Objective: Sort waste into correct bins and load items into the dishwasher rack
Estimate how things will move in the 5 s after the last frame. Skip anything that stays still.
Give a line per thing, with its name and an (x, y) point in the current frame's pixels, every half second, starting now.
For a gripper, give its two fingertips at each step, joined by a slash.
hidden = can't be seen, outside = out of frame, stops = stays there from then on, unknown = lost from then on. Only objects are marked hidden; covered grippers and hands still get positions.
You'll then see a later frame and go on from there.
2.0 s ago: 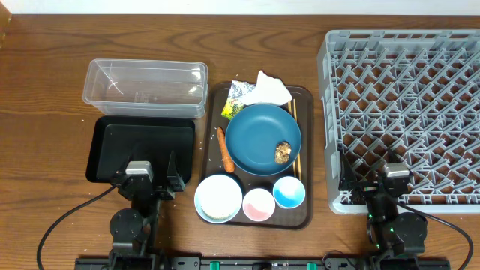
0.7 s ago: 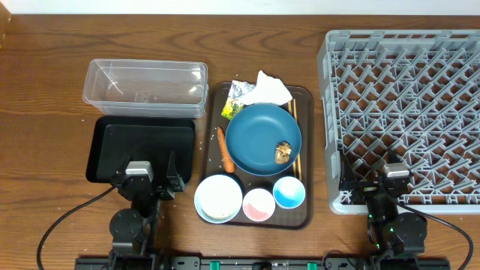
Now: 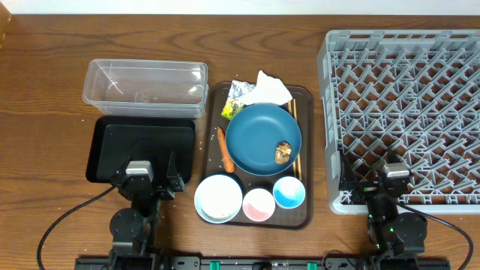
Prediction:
dark blue plate: (263, 140) (263, 140) (263, 140) (263, 140) (263, 140) (264, 140) (270, 138) (271, 139) (271, 144) (255, 146) (178, 136)
brown food scrap: (283, 152) (283, 152) (283, 152) (283, 152) (283, 152) (283, 152) (288, 152) (289, 154) (287, 160) (285, 165) hidden
wooden chopsticks: (295, 140) (295, 140) (295, 140) (295, 140) (295, 140) (295, 140) (303, 140) stops
robot's left gripper: (132, 155)/(172, 153) (125, 141)/(168, 142) (175, 94)/(213, 102) (205, 125)/(241, 134) (210, 129)/(243, 142) (220, 139)/(235, 145) (234, 133)/(239, 135) (236, 132)/(241, 134) (238, 134)/(241, 134) (235, 128)/(235, 128) (134, 113)/(135, 113)
robot's right gripper: (344, 155)/(385, 151) (350, 148)/(395, 139) (353, 103)/(399, 97) (326, 94)/(362, 88) (323, 104)/(357, 99) (323, 105)/(357, 101) (323, 104)/(357, 99) stops

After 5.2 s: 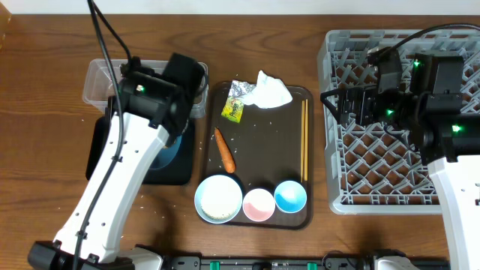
dark blue plate: (147, 131) (135, 127) (135, 125) (160, 114) (241, 89) (280, 96) (337, 67) (441, 55) (448, 66) (438, 76) (434, 77)
robot's left gripper: (111, 117)/(112, 117) (109, 121)/(110, 121) (117, 115)/(118, 115) (122, 108)/(123, 108) (198, 80)/(199, 80) (220, 83)/(222, 84) (143, 67)/(198, 79) (54, 97)/(123, 96) (62, 102)/(129, 101) (62, 102)/(129, 101) (79, 105)/(143, 108)
robot's right gripper: (324, 96)/(358, 90) (324, 94)/(358, 88) (324, 91)/(359, 85) (324, 89)/(359, 82) (294, 95)/(321, 82) (289, 90)/(290, 90) (388, 72)/(388, 72) outside outside (424, 75)/(462, 63) (379, 64)/(429, 59)

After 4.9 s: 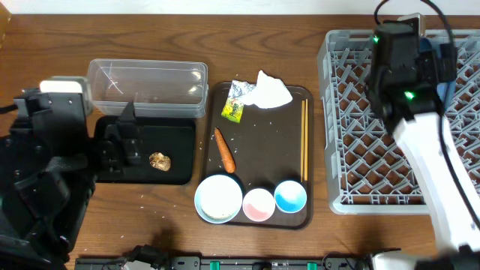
pink cup: (259, 205) (259, 205) (259, 205) (257, 205) (254, 207) (245, 176) (236, 129) (231, 93) (234, 89) (258, 92) (356, 99)
robot's left gripper: (67, 105)/(133, 106) (161, 125)/(199, 132) (216, 172)/(237, 182) (241, 191)/(255, 203) (244, 199)/(246, 200) (240, 187)/(241, 188) (214, 115)/(215, 115) (218, 89)/(218, 89) (227, 92)/(227, 92) (222, 91)/(224, 84) (199, 83)/(200, 72)
robot's right gripper: (399, 60)/(449, 53) (333, 78)/(375, 79) (327, 85)/(368, 86) (327, 85)/(367, 87) (326, 85)/(367, 87) (326, 85)/(367, 87) (300, 92)/(333, 85) (262, 104)/(271, 70) (239, 125)/(239, 83) (248, 103)/(253, 85) (361, 121)/(382, 121)

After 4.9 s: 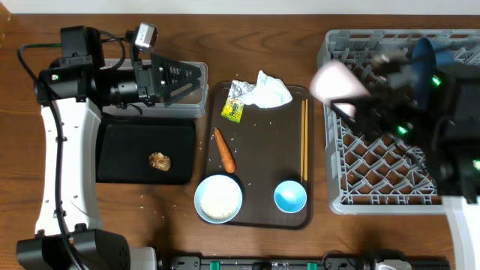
pink cup: (339, 89) (426, 143) (422, 154) (418, 166) (417, 168) (417, 168) (417, 168) (417, 168) (417, 168) hidden (417, 168)
light blue cup: (290, 197) (290, 197) (290, 197) (290, 197) (290, 197) (288, 197) (265, 173) (209, 80) (219, 83) (236, 84) (261, 74)
robot's left gripper: (199, 83)/(200, 73) (199, 83)/(200, 73) (197, 84)/(202, 74) (217, 122)/(242, 124) (256, 161)/(279, 187) (281, 187)/(289, 201) (262, 165)/(263, 166) (196, 80)/(197, 80) (215, 85)/(215, 84) (228, 91)/(228, 91) (228, 91)/(232, 91)
robot's right gripper: (340, 105)/(359, 100) (422, 143)/(445, 155) (422, 151)/(451, 168) (418, 112)/(453, 134) (424, 90)/(459, 113) (419, 92)/(453, 114) (416, 95)/(450, 119) (355, 92)/(382, 93) (267, 112)/(278, 69) (237, 115)/(241, 73) (241, 105)/(244, 81)

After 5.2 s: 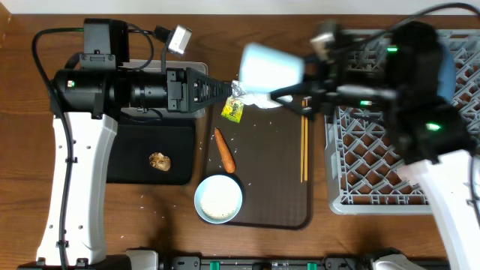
light blue cup: (271, 70) (355, 110) (439, 150) (467, 164) (462, 163) (457, 161) stops
carrot: (224, 151) (224, 151) (224, 151) (224, 151) hidden hidden (224, 151) (220, 149) (198, 144) (170, 142) (167, 144)
robot's left gripper: (223, 90)/(231, 90) (217, 89)/(229, 89) (214, 92)/(228, 92) (214, 95)/(228, 94) (206, 115)/(226, 115) (211, 159)/(233, 160) (216, 164)/(235, 162) (223, 161)/(232, 159) (202, 142)/(209, 140) (168, 156)/(173, 153) (158, 154)/(181, 134)
robot's right gripper: (279, 90)/(286, 72) (391, 123)/(415, 128) (468, 156)/outside (457, 149)/outside (444, 92)/(476, 116) (417, 85)/(450, 105) (412, 87)/(445, 106) stops

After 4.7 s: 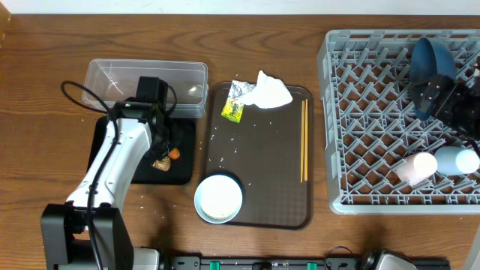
light blue bowl: (218, 199) (218, 199) (218, 199) (218, 199) (218, 202) (219, 200) (222, 195) (198, 166) (174, 142) (155, 139) (155, 140)
robot's left gripper: (165, 149)/(171, 144) (156, 153)/(181, 137) (202, 181)/(227, 187) (229, 213)/(239, 221) (234, 221)/(235, 222) (237, 221)/(241, 224) (241, 209)/(242, 210) (213, 149)/(214, 149) (171, 137)/(172, 137) (151, 133)/(151, 133) (150, 133)/(151, 133)
robot's right gripper: (412, 88)/(444, 107) (412, 87)/(444, 107) (414, 83)/(447, 102) (415, 81)/(448, 101) (413, 85)/(446, 105) (412, 86)/(445, 107) (412, 87)/(444, 107) (412, 87)/(444, 107) (411, 87)/(444, 108) (411, 88)/(444, 108) (406, 90)/(433, 105)

